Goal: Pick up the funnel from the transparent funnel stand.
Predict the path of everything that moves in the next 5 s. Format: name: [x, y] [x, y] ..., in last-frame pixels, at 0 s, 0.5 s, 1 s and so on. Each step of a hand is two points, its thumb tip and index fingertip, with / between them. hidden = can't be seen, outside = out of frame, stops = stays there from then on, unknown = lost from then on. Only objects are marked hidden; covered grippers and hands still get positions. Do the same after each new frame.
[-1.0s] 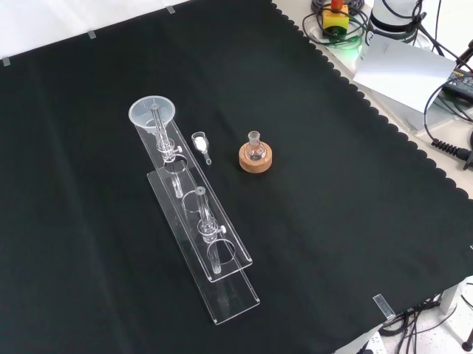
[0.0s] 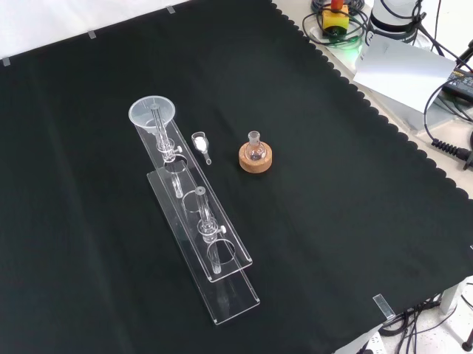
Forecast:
white five-fingered robot hand: outside outside outside outside [169, 51]/[113, 45] [177, 73]/[116, 68] [184, 92]/[118, 88] [190, 102]/[117, 102] [196, 110]/[123, 116] [197, 113]/[125, 123] [196, 114]/[124, 126]

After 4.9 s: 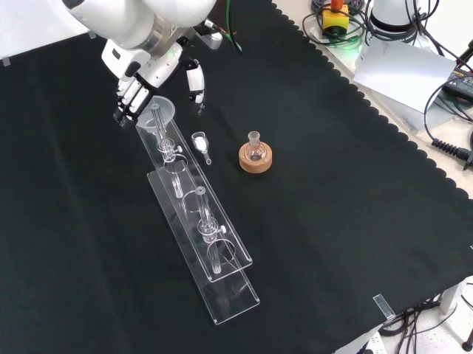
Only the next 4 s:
translucent plastic funnel: [152, 117] [152, 117] [152, 117] [152, 117] [156, 115] [159, 106] [160, 93] [161, 67] [180, 50]
white five-fingered robot hand: [197, 114]/[124, 126] [195, 114]/[122, 126] [192, 115]/[120, 128] [191, 116]/[120, 131] [191, 117]/[125, 132] [191, 111]/[129, 122] [192, 99]/[129, 106] [191, 76]/[127, 78] [210, 59]/[147, 60]

